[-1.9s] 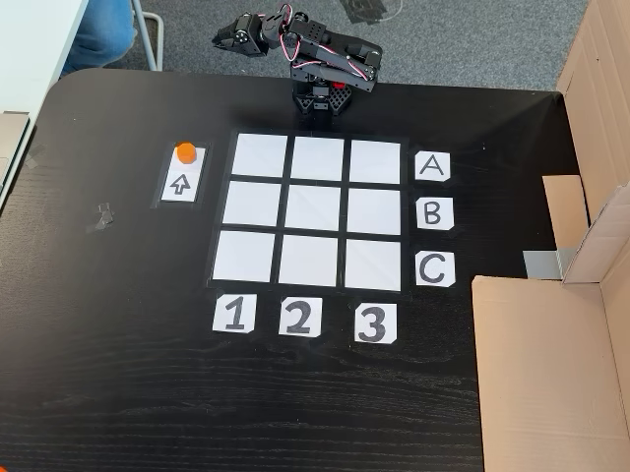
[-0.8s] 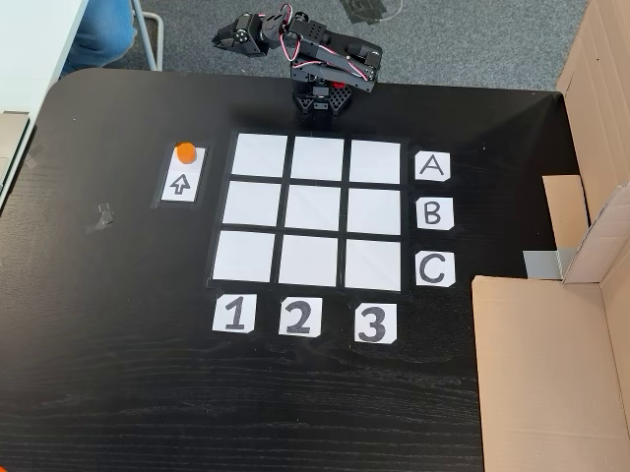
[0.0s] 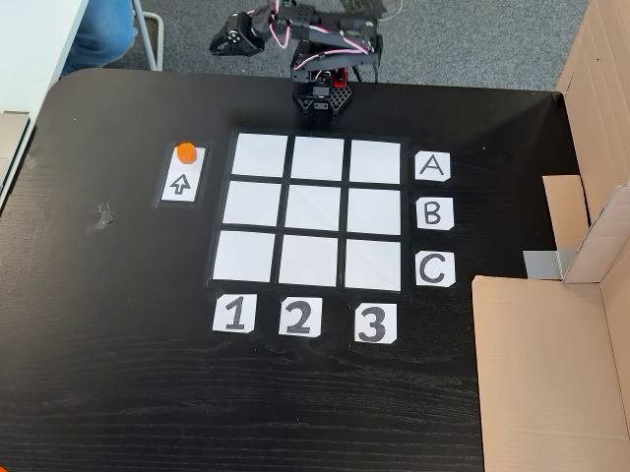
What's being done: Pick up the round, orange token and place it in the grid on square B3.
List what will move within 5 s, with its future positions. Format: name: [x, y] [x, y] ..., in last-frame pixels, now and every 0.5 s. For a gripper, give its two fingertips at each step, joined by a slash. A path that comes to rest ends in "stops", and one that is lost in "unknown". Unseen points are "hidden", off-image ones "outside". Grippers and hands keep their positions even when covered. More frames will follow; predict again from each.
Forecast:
gripper: [211, 51]/[211, 51] [196, 60]/[191, 59] [196, 72]/[173, 75] [194, 102]/[171, 112] [189, 121]/[163, 135] [197, 131]/[161, 157] [202, 141]/[165, 174] [193, 133]/[155, 166] [188, 137]/[155, 173] [190, 142]/[159, 179] [188, 147]/[152, 180]

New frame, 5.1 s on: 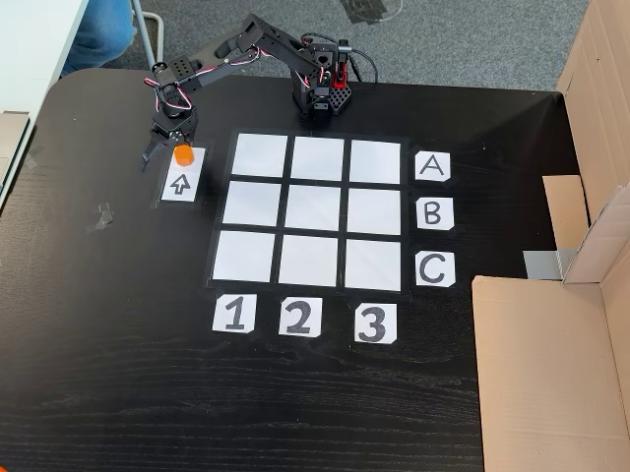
round orange token: [183, 154] [187, 155] [190, 155] [192, 157] [184, 150] [226, 152] [359, 163] [361, 194] [371, 206] stops
gripper: [187, 149]/[155, 178] [187, 154]/[187, 154] [197, 152]/[177, 187] [202, 155]/[188, 187] [202, 158]/[198, 166] [234, 157]/[235, 164] [362, 163]/[368, 169] [364, 189]/[369, 197] [374, 202]/[380, 210] [371, 188]/[399, 226] [279, 154]/[273, 142]

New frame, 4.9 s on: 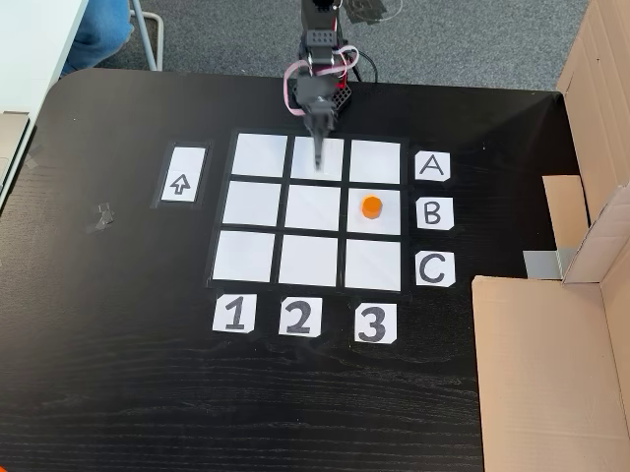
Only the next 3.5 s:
gripper: [318, 169]/[321, 167] [203, 47]/[203, 47] [213, 41]/[213, 41] stops

